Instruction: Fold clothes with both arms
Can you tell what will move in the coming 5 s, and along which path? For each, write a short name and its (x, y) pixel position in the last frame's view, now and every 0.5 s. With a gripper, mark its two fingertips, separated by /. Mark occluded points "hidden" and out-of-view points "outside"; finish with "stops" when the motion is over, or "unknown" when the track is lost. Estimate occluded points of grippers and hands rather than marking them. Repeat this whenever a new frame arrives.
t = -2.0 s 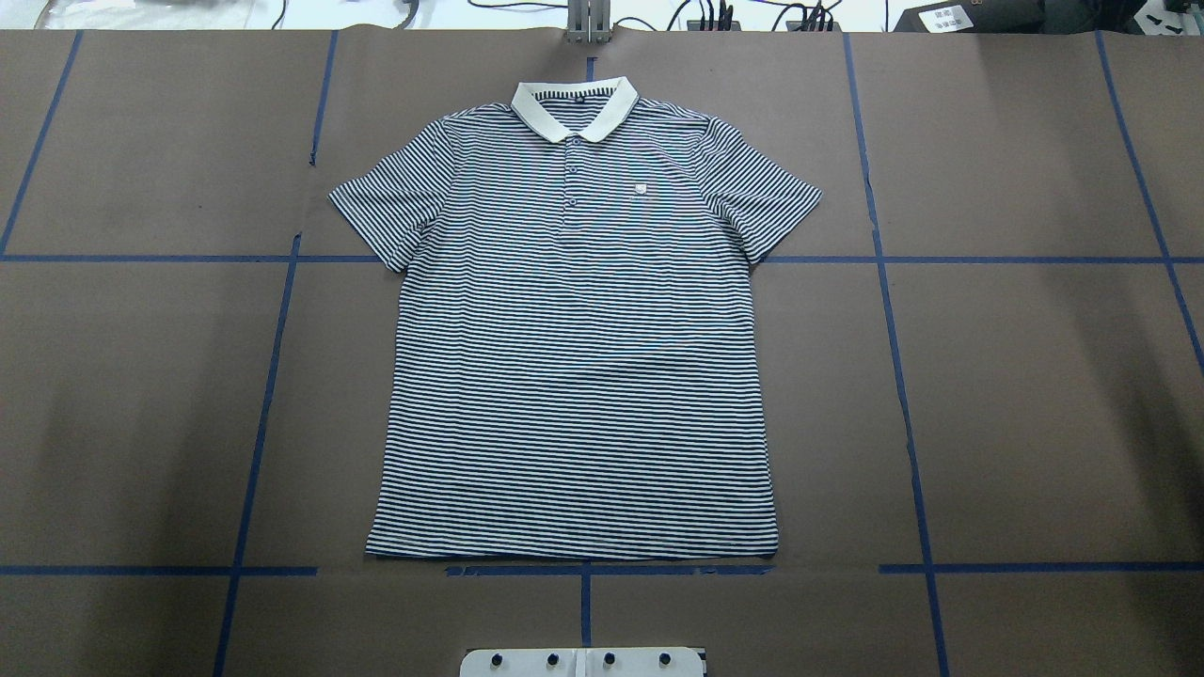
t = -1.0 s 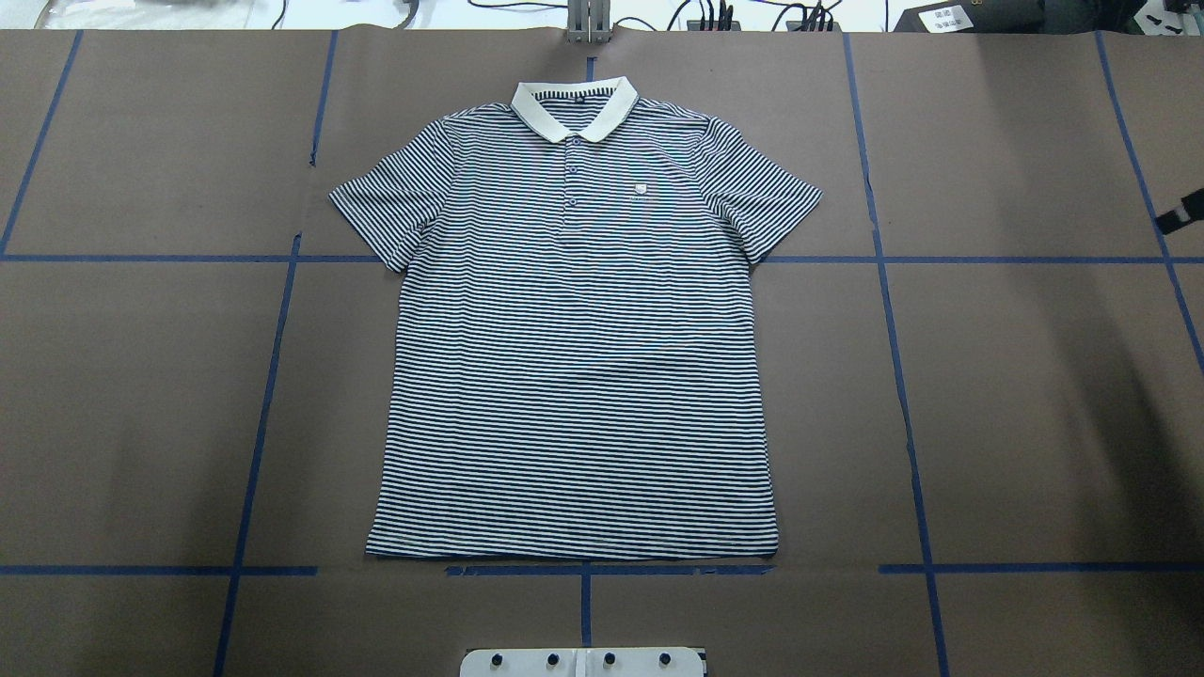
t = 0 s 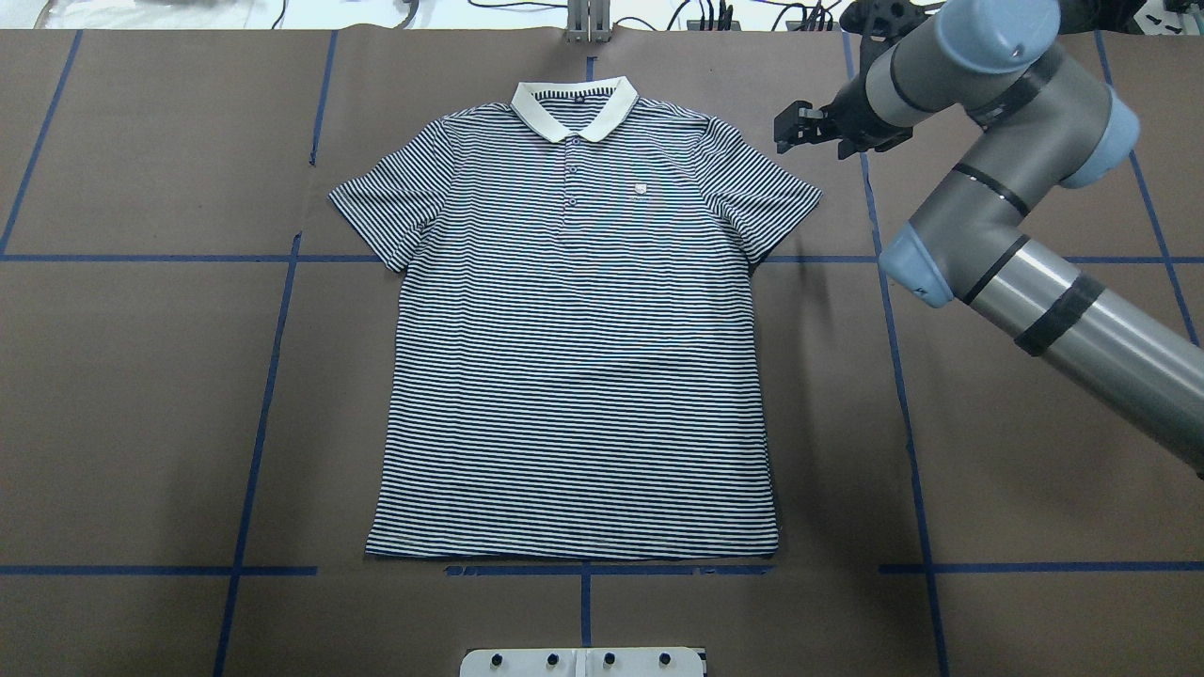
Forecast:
robot's left gripper: outside outside outside outside outside outside outside (37, 135)/(102, 137) (222, 144)/(285, 141) (292, 173)/(345, 171) (313, 192)/(356, 192)
robot's right gripper: (781, 147)/(839, 153) (783, 165)/(831, 171) (792, 186)/(832, 190) (804, 193)/(827, 195) (777, 182)/(777, 182) (679, 170)/(680, 170) (661, 159)/(663, 159) (651, 147)/(680, 151) (683, 123)/(745, 133) (722, 122)/(785, 130) (727, 121)/(790, 129)

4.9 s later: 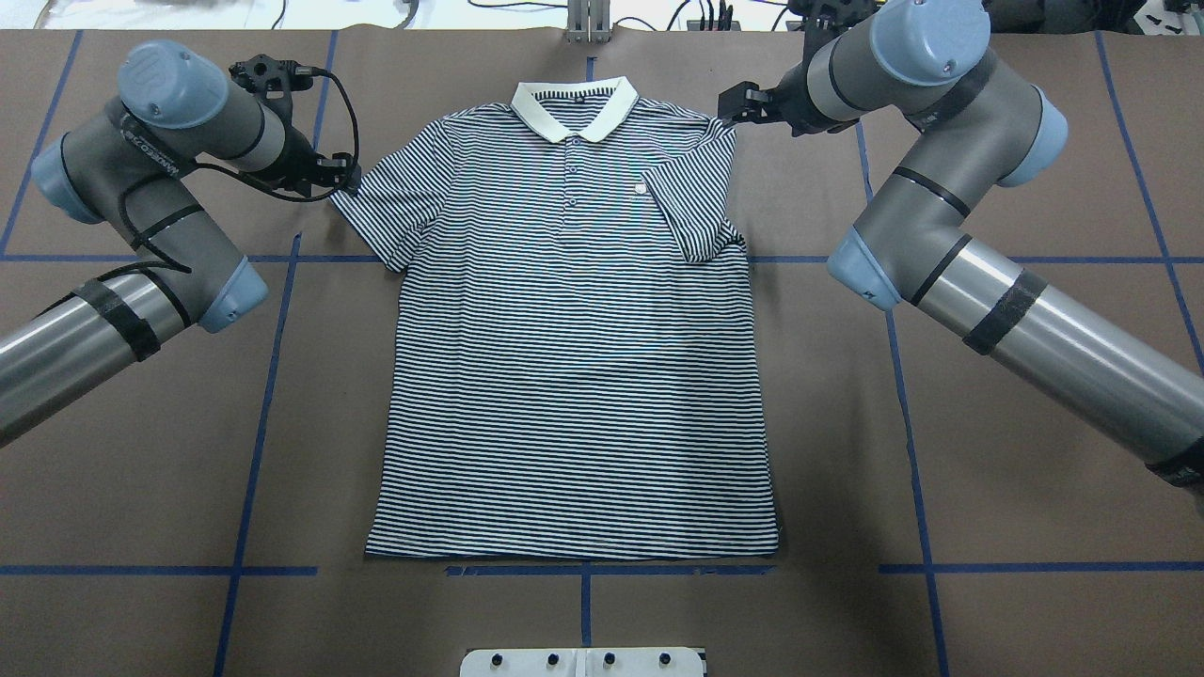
robot's left gripper: (312, 190)/(355, 190) (319, 195)/(355, 196) (324, 196)/(355, 197) (323, 199)/(350, 200) (346, 193)/(347, 193) (383, 165)/(384, 165) (457, 169)/(457, 169) (474, 172)/(475, 171) (442, 189)/(487, 176) (417, 209)/(464, 196) (410, 212)/(459, 198)
robot's right gripper: (726, 121)/(789, 129) (734, 122)/(797, 130) (739, 125)/(802, 134) (739, 126)/(802, 134) (739, 126)/(801, 135) (740, 127)/(802, 135) (735, 133)/(798, 141) (719, 144)/(780, 150) (700, 182)/(759, 194) (710, 327)/(775, 343) (729, 463)/(794, 486)

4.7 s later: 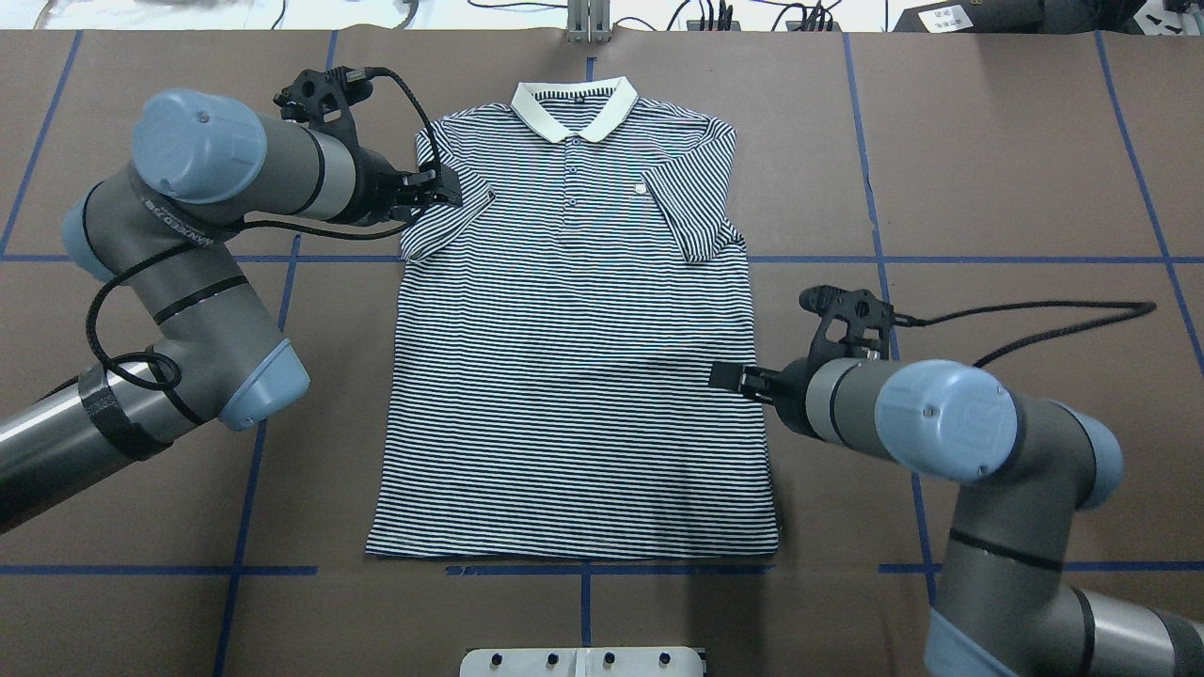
robot's left gripper: (413, 212)/(459, 199) (410, 213)/(459, 198) (409, 215)/(459, 200) (405, 217)/(455, 203) (404, 218)/(454, 204) (403, 219)/(453, 205) (401, 221)/(450, 207) (401, 223)/(451, 209) (403, 273)/(452, 255) (357, 419)/(410, 401) (355, 513)/(408, 495)
robot's right gripper: (719, 380)/(786, 398) (728, 484)/(791, 507) (731, 512)/(784, 532) (741, 519)/(773, 531) (745, 525)/(776, 536) (748, 528)/(781, 539) (760, 537)/(773, 541) (767, 538)/(768, 539) (756, 538)/(757, 539) stops

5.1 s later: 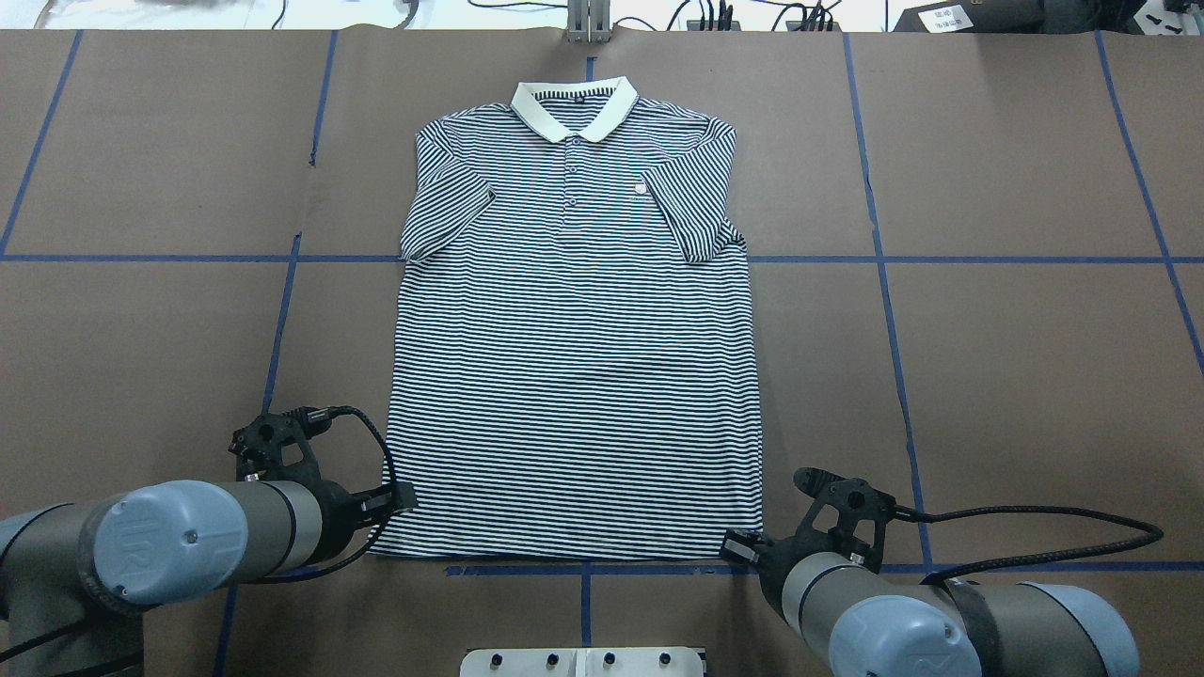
striped polo shirt: (574, 333) (574, 333) (574, 333) (573, 333) (575, 353) (585, 390) (584, 340) (578, 294) (574, 284) (571, 273) (568, 267)
robot's left gripper: (355, 518)/(408, 500) (355, 531)/(407, 514) (361, 555)/(405, 542) (382, 551)/(385, 550) (390, 575)/(391, 575) (394, 626)/(395, 625) (408, 395)/(409, 395) (367, 224)/(368, 224) (360, 177)/(360, 177) (365, 179)/(375, 177) (363, 177)/(390, 172)
robot's right gripper: (754, 540)/(755, 540) (752, 540)/(753, 540) (751, 539)/(752, 540) (749, 540)/(750, 540) (757, 559)/(758, 559) (820, 601)/(821, 601) (717, 417)/(718, 418) (731, 250)/(732, 250) (725, 198)/(726, 198) (738, 196)/(739, 196) (738, 200)/(754, 202)

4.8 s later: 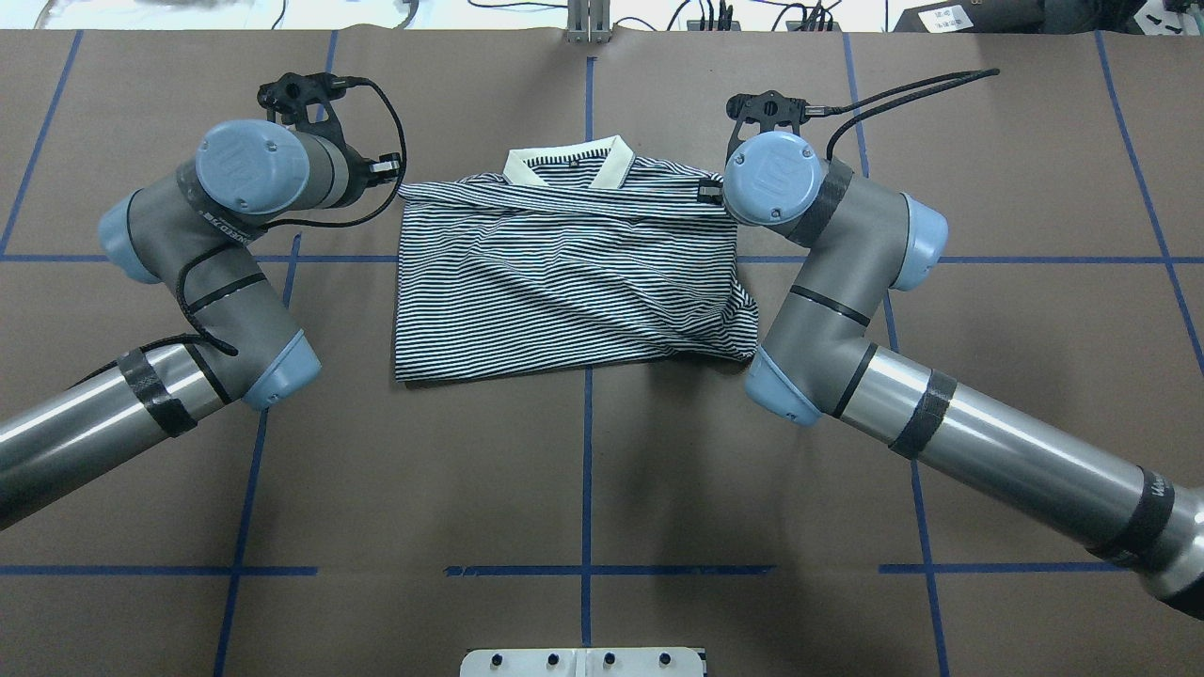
striped polo shirt: (568, 267) (568, 267) (568, 267) (568, 267) (568, 267) (568, 267) (568, 267) (573, 272) (587, 286) stops
robot's left gripper: (362, 180)/(384, 175) (363, 176)/(391, 170) (356, 177)/(384, 171) (338, 176)/(365, 171) stops
robot's right gripper: (743, 200)/(745, 201) (732, 190)/(759, 193) (694, 229)/(729, 234) (689, 313)/(728, 318) (697, 322)/(734, 328) (710, 328)/(739, 332) (729, 332)/(729, 332) (759, 357)/(759, 357) (753, 391)/(753, 391) (713, 374)/(737, 377) (727, 366)/(774, 372)

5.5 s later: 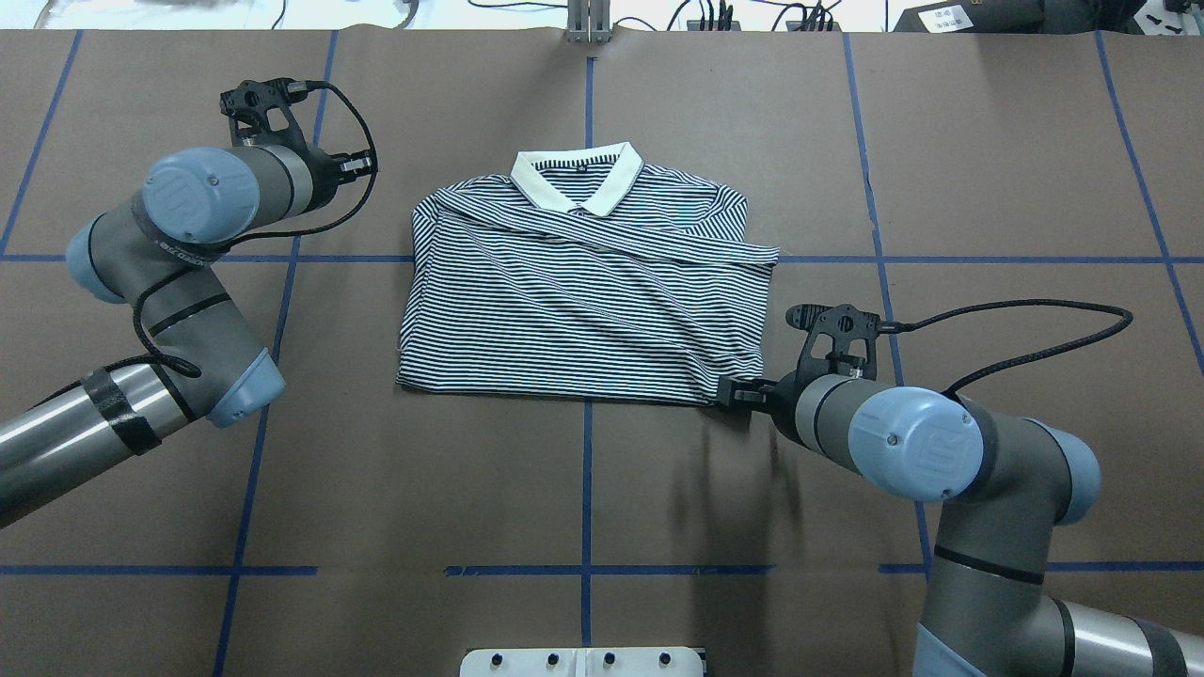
striped polo shirt: (587, 286) (587, 286) (587, 286) (587, 286) (599, 297) (628, 342) (665, 428) (683, 481) stops
robot's left gripper: (340, 170)/(371, 163) (340, 168)/(371, 161) (340, 169)/(371, 162) (339, 170)/(369, 163) (337, 170)/(368, 163) (340, 171)/(371, 163) (351, 165)/(382, 157) (388, 183)/(418, 172) (416, 322)/(446, 310) (475, 417)/(505, 410) (486, 435)/(515, 429)
robot's right gripper: (729, 384)/(787, 392) (722, 403)/(772, 408) (728, 401)/(774, 405) (724, 395)/(760, 398) (741, 391)/(743, 391) (792, 461)/(794, 461) (788, 630)/(790, 630) (795, 671)/(834, 671) (767, 505)/(844, 515) (755, 380)/(829, 392) (756, 368)/(830, 379)

